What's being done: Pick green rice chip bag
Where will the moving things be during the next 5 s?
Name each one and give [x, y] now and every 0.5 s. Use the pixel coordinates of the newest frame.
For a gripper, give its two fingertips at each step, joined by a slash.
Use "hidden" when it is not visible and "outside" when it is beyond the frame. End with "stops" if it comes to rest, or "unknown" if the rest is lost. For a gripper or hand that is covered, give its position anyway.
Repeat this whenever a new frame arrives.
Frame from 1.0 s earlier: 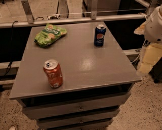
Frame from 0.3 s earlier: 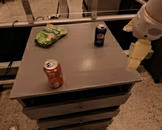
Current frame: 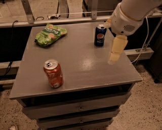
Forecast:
green rice chip bag: [50, 35] [50, 35] [50, 35] [50, 35] [50, 35] [50, 35] [50, 35] [50, 35] [49, 35] [49, 34] [52, 27]
robot gripper: [111, 63]/[104, 26] [94, 59]/[86, 23] [77, 56]/[68, 21] [73, 53]/[66, 19] [62, 47]/[60, 17] [53, 48]/[55, 21] [44, 48]/[50, 24] [38, 48]/[46, 28] [37, 46]/[44, 31] [40, 45]/[45, 35] [46, 38]/[49, 30]

